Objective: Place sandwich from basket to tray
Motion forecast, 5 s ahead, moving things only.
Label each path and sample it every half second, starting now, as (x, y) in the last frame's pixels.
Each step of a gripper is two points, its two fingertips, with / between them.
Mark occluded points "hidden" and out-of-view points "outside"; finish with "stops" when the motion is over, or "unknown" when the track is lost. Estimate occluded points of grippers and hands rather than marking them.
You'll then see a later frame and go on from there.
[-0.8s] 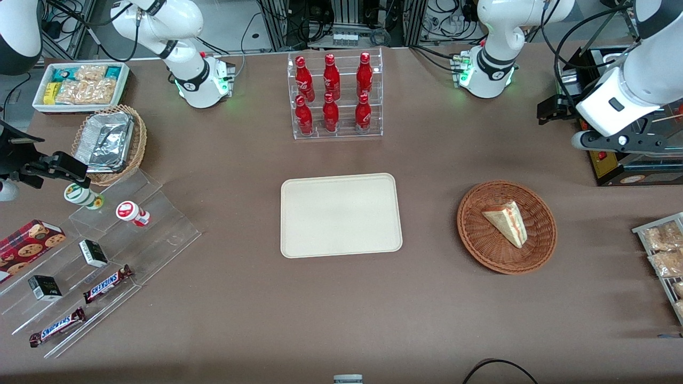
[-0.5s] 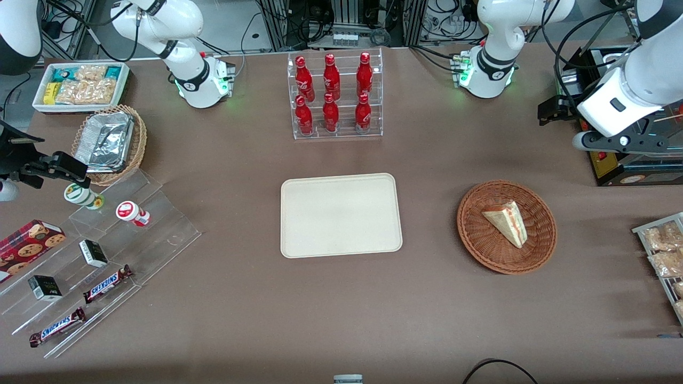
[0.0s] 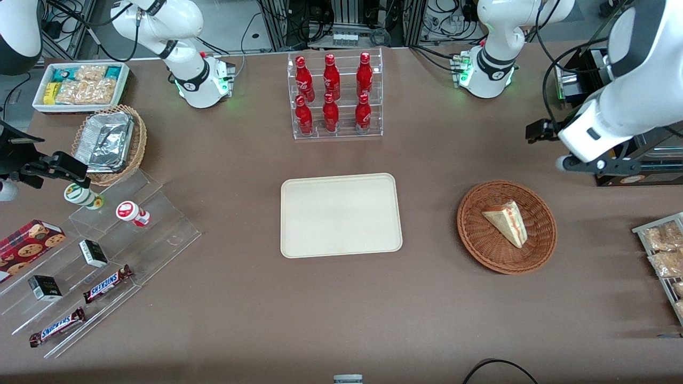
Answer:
triangular sandwich: (508, 222) (508, 222) (508, 222) (508, 222) (508, 222) (508, 222) (510, 223) (509, 221) (479, 215) (421, 207) (372, 210)
gripper: (531, 140)/(573, 142) (510, 171)/(546, 173) (501, 193)/(532, 189) (514, 213)/(537, 195) (511, 223)/(527, 201) (503, 223)/(520, 202) (501, 221)/(513, 205) (514, 216)/(518, 210) (478, 206)/(482, 203) (420, 191)/(425, 190) (372, 196)/(377, 195)

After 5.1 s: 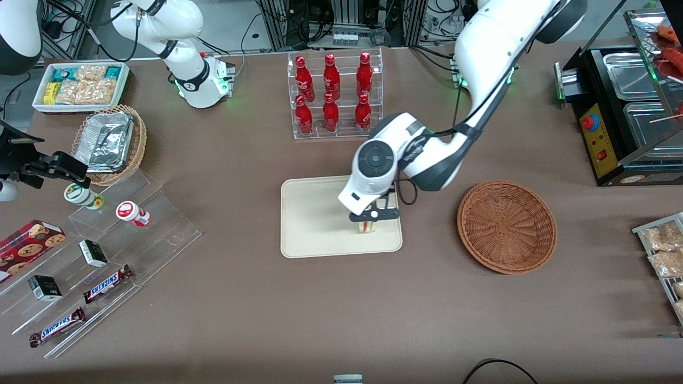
triangular sandwich: (365, 211) (356, 218) (347, 219) stops
gripper: (368, 196)/(373, 196) (354, 206)/(359, 205) (346, 207)/(351, 206) (342, 206)/(346, 205) (338, 208)/(347, 206) (328, 211)/(354, 204) (339, 206)/(370, 199) (384, 206)/(418, 201) (455, 206)/(493, 205) (505, 193)/(544, 194) (525, 148)/(567, 148)

